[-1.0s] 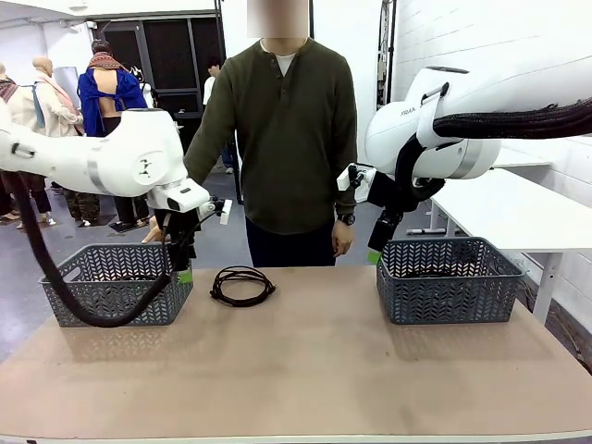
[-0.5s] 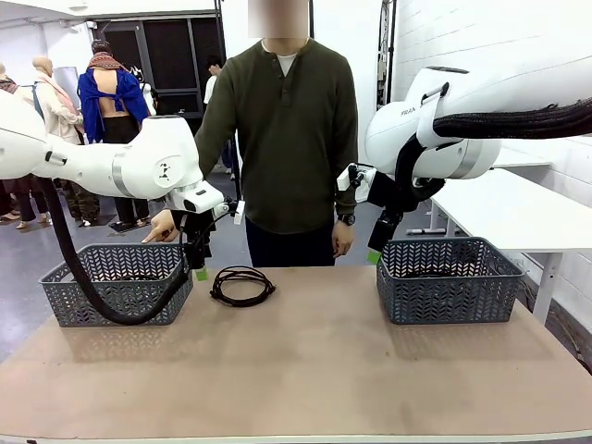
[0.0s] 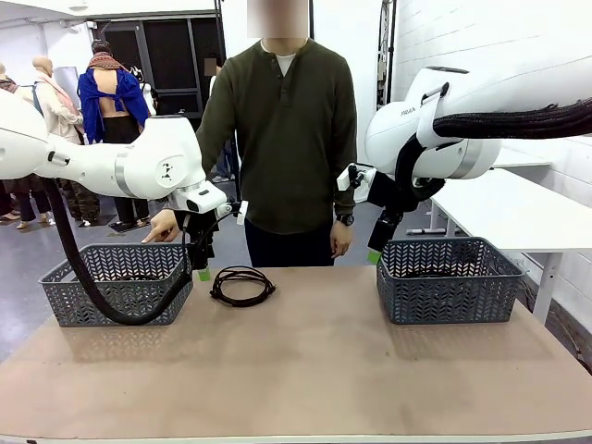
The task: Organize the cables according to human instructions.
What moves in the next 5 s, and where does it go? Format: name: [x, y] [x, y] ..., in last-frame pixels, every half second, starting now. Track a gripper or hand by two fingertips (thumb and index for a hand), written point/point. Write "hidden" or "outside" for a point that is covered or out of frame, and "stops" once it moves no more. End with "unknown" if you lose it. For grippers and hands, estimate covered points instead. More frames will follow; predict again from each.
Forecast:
coiled black cable: [242, 286] [242, 286] [242, 286] [242, 286] [242, 286] [242, 286] [242, 286] [242, 286] [239, 286] [238, 282] [242, 263]
robot's left gripper: [207, 279]/[212, 258] [214, 287]/[221, 266] [221, 294]/[229, 274] [224, 301]/[232, 282] [225, 307]/[233, 288] [227, 310]/[234, 292] [228, 312]/[236, 295] [230, 312]/[235, 299] [232, 307]/[234, 302] [235, 304]/[236, 302] [240, 279]/[241, 276]

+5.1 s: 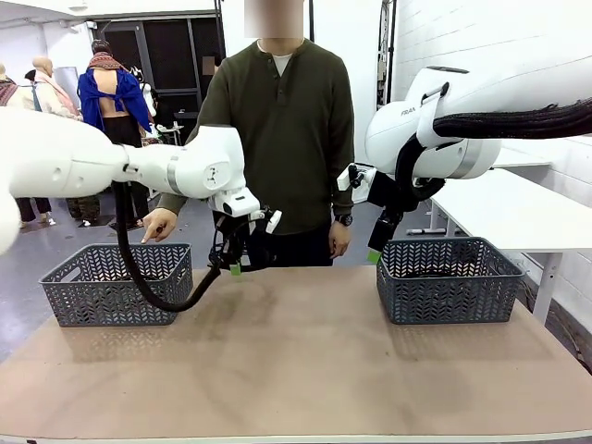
coiled black cable: [242, 256] [222, 233] [178, 218] [153, 222] [142, 225] [135, 228] [127, 235] [123, 247] [122, 255] [126, 283] [127, 290]
hand on the left: [157, 241]/[142, 243] [180, 241]/[173, 242] [237, 252]/[231, 253] [238, 253]/[233, 255] [239, 254]/[233, 256] [239, 255]/[234, 257] [240, 257]/[234, 258] stops
robot's left gripper: [238, 274]/[239, 271] [217, 249]/[219, 246] [170, 235]/[172, 232] [141, 239]/[143, 236] [143, 240]/[145, 237] [136, 241]/[139, 238] [116, 251]/[119, 248] [114, 263]/[116, 260] [114, 273]/[116, 270] [116, 273]/[120, 266] [112, 275]/[123, 257]

